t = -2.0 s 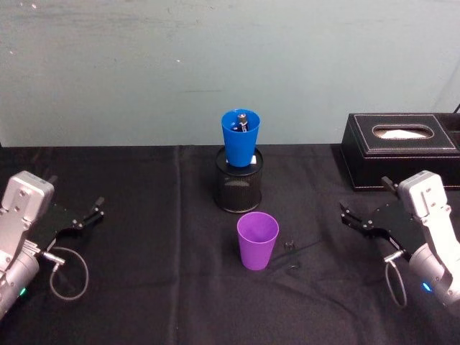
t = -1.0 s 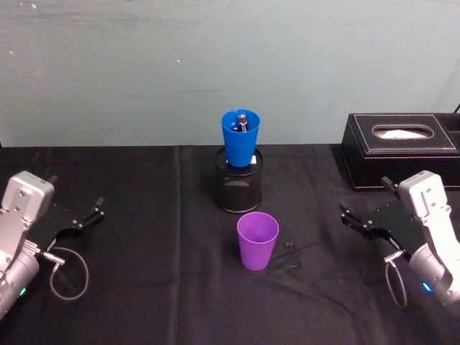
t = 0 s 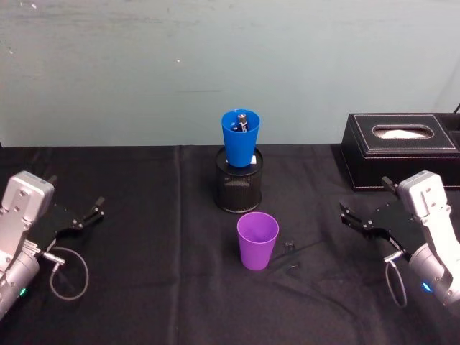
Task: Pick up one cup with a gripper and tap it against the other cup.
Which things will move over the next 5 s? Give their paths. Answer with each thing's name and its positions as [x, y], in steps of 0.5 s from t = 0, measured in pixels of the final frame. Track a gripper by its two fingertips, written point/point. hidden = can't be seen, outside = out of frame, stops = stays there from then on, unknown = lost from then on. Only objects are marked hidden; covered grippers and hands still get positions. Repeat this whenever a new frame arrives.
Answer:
purple plastic cup: [257, 240] [257, 240] [257, 240] [257, 240] [257, 240] [257, 240] [256, 239] [256, 239] [255, 214] [252, 182] [252, 169]
robot's right gripper: [344, 204]/[383, 182] [351, 193]/[393, 170] [304, 240]/[339, 212] [272, 264]/[304, 233] [256, 255]/[287, 225] [238, 244]/[268, 215] [233, 241]/[263, 213] [236, 237]/[260, 215] [235, 204]/[260, 182] [229, 165]/[254, 143] [228, 165]/[254, 143]

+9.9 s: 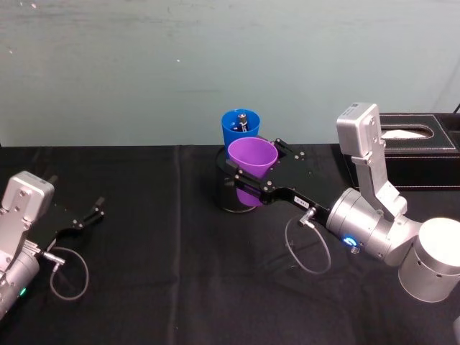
purple plastic cup: [252, 169] [252, 169] [249, 169] [247, 165] [245, 153] [245, 140] [245, 130] [244, 128] [246, 123] stops
blue plastic cup: [241, 137] [241, 137] [241, 137] [241, 137] [241, 136] [240, 133] [240, 130] [239, 129] [239, 126] stops
robot's right gripper: [229, 165]/[255, 143] [229, 165]/[255, 143] [229, 177]/[254, 157] [225, 157]/[249, 139] [224, 147]/[249, 130] [223, 134]/[248, 116] [224, 120]/[249, 104] [223, 120]/[248, 105] [225, 114]/[250, 100] [226, 110]/[251, 97] [226, 110]/[251, 97]

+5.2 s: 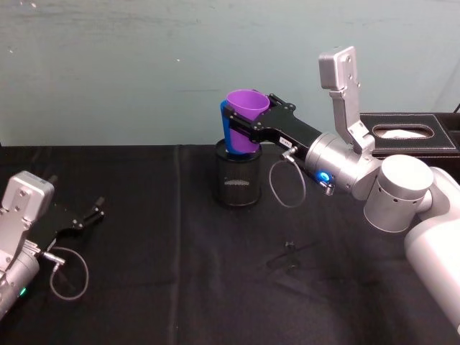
purple plastic cup: [247, 120] [247, 120] [247, 120] [247, 120] [247, 120] [247, 120] [247, 120] [247, 120] [247, 120] [247, 120] [239, 129]
blue plastic cup: [239, 124] [239, 124] [239, 124] [239, 124] [239, 124] [239, 124] [239, 124] [239, 124] [239, 124] [239, 124] [241, 135]
robot's right gripper: [226, 110]/[251, 97] [226, 111]/[251, 97] [226, 111]/[251, 97] [226, 111]/[251, 97] [226, 111]/[251, 97] [226, 111]/[251, 97] [226, 111]/[251, 97] [226, 111]/[251, 97] [226, 111]/[251, 97] [226, 111]/[251, 97] [218, 120]/[243, 104]

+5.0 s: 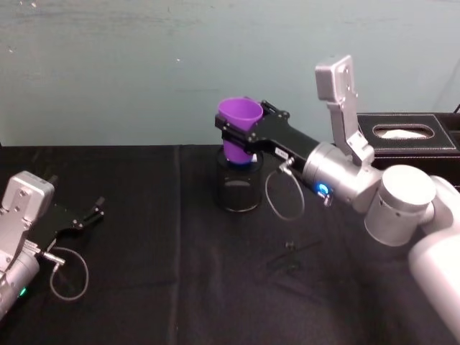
purple plastic cup: [239, 129] [247, 170] [255, 211] [258, 229] [260, 235] [258, 237] stops
robot's right gripper: [218, 120]/[243, 104] [221, 159]/[246, 139] [233, 206]/[259, 186] [239, 223]/[265, 205] [240, 229]/[265, 212] [238, 231]/[265, 213] [232, 226]/[267, 201] [235, 195]/[273, 169] [305, 166]/[350, 156] [320, 184]/[365, 180] [320, 185]/[364, 181]

